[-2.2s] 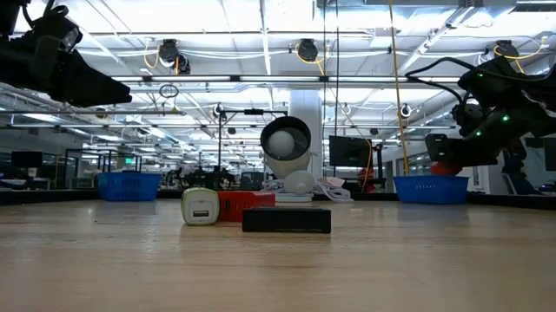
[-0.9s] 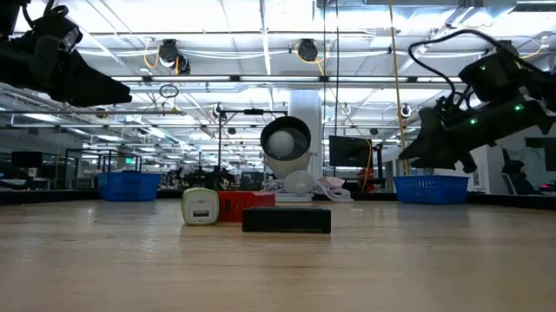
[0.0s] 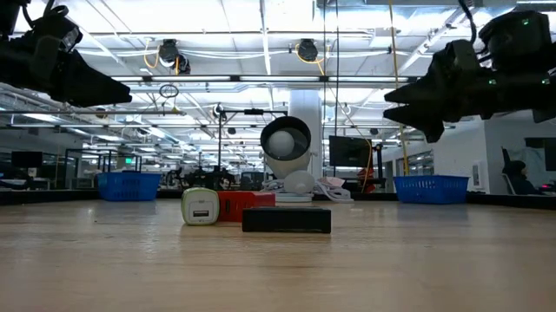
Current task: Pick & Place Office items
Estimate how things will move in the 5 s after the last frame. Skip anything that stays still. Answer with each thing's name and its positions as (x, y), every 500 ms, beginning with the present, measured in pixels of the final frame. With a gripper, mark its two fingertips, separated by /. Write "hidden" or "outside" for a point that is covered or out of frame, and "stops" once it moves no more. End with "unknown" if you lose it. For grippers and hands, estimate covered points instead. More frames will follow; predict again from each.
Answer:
black power bank: (287, 220) (287, 220) (287, 220) (284, 221) (282, 222) (280, 222) (290, 206) (316, 164) (343, 122) (350, 104) (357, 86)
robot's left gripper: (133, 99)/(131, 91) (133, 99)/(131, 91) (133, 99)/(131, 91) (133, 99)/(131, 91) (133, 99)/(131, 92) (133, 99)/(131, 91) (133, 99)/(131, 91) (133, 99)/(131, 91) (133, 99)/(131, 91) (134, 94)/(132, 90) (137, 76)/(132, 74)
robot's right gripper: (387, 101)/(386, 115) (356, 90)/(351, 105) (301, 140)/(293, 143) (325, 182)/(306, 186) (354, 188)/(320, 193) (311, 182)/(292, 184) (300, 208)/(293, 206) (312, 194)/(304, 194) (354, 116)/(344, 122) (390, 95)/(383, 102) (372, 88)/(372, 94)

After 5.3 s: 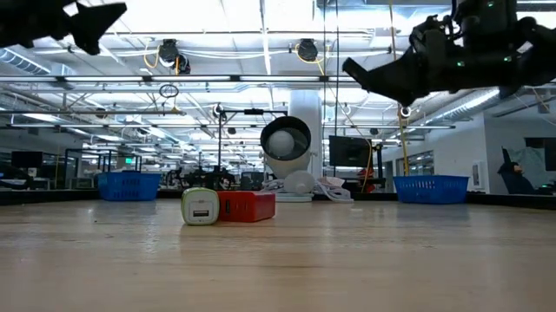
black power bank: (361, 75) (330, 83) (301, 85) (292, 88) (293, 101) (295, 107) (294, 105) (294, 102) (269, 103) (237, 106) (205, 108)
robot's left gripper: (127, 8)/outside (133, 29)/(130, 8) (168, 51)/(169, 31) (213, 84)/(221, 60) (276, 108)/(288, 82) (277, 114)/(291, 90) (279, 113)/(290, 91) (284, 100)/(288, 92) (283, 95)/(286, 90) (273, 75)/(276, 71) (214, 90)/(218, 88)
robot's right gripper: (364, 78)/(363, 85) (336, 83)/(336, 90) (305, 85)/(304, 92) (302, 94)/(300, 99) (303, 115)/(304, 112) (305, 115)/(307, 110) (303, 111)/(306, 107) (302, 110)/(304, 106) (301, 108)/(305, 106) (303, 111)/(309, 108) (303, 110)/(310, 108)

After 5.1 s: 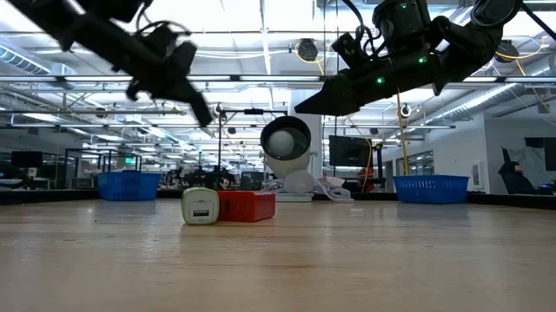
black power bank: (199, 108) (153, 142) (129, 147) (108, 156) (76, 197) (73, 198) (67, 198) (62, 198) (59, 198) (59, 198) (68, 198)
robot's left gripper: (199, 99)/(204, 97) (151, 135)/(156, 134) (128, 144)/(135, 144) (112, 141)/(120, 141) (112, 147)/(121, 147) (127, 175)/(139, 171) (71, 182)/(95, 178) (60, 180)/(86, 181) (90, 194)/(106, 194) (80, 187)/(93, 189) (65, 197)/(80, 200)

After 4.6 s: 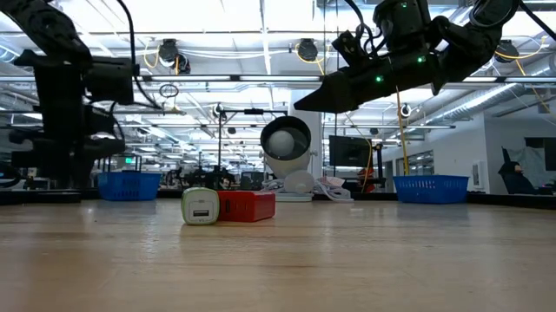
black power bank: (59, 198) (70, 198) (99, 199) (127, 201) (134, 201) (136, 201) (135, 201) (169, 166) (149, 112) (133, 138) (116, 165)
robot's left gripper: (67, 186)/(83, 189) (67, 200)/(81, 203) (129, 197)/(140, 191) (157, 183)/(166, 175) (144, 190)/(135, 195) (141, 205)/(135, 207) (142, 203)/(143, 205) (173, 172)/(177, 170) (152, 113)/(163, 111) (120, 142)/(134, 143) (113, 156)/(132, 158)

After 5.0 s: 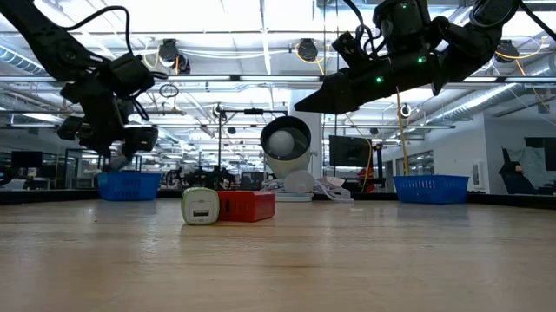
white and green USB charger: (200, 206) (200, 206) (200, 206) (200, 206) (200, 206) (205, 203) (209, 200) (208, 143) (216, 69) (234, 61) (254, 61)
red multi-port USB charger: (244, 206) (244, 206) (244, 206) (244, 206) (244, 206) (250, 206) (255, 205) stops
robot's left gripper: (113, 156)/(132, 158) (112, 154)/(143, 155) (178, 140)/(188, 118) (200, 158)/(201, 133) (212, 158)/(206, 144) (209, 209)/(211, 208) (211, 212)/(216, 212) (221, 147)/(225, 141) (224, 73)/(232, 64) (234, 78)/(241, 72) (260, 72)/(265, 62)
robot's right gripper: (302, 108)/(309, 106) (302, 108)/(309, 106) (302, 107)/(309, 106) (300, 106)/(306, 106) (301, 109)/(306, 108) (301, 109)/(307, 108) (302, 112)/(307, 111) (302, 112)/(307, 111) (302, 112)/(307, 111) (305, 120)/(311, 121) (304, 102)/(301, 108)

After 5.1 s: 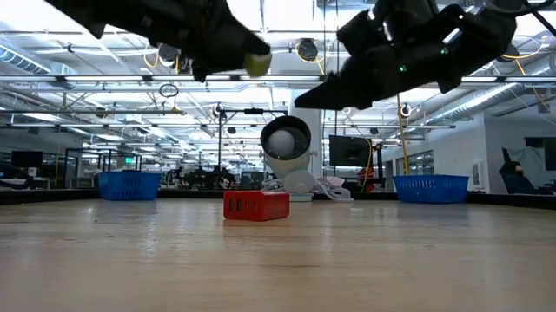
white and green USB charger: (257, 61) (264, 48) (274, 44) (295, 40) (297, 45) (299, 59) (314, 67) (353, 84) (387, 123) (410, 140) (422, 145)
robot's left gripper: (264, 65)/(269, 53) (269, 53)/(272, 35) (285, 52)/(288, 33) (302, 39)/(305, 20) (301, 46)/(306, 24) (285, 21)/outside (219, 47)/(212, 32) (174, 96)/(176, 87) (160, 98)/(165, 89) stops
robot's right gripper: (304, 99)/(300, 104) (299, 53)/(295, 33) (293, 48)/(289, 26) (291, 46)/(288, 29) (291, 44)/(289, 34) (293, 64)/(291, 57) (304, 73)/(303, 73) (345, 78)/(345, 81) (380, 123)/(386, 125) (407, 135)/(417, 137) (418, 144)/(428, 145)

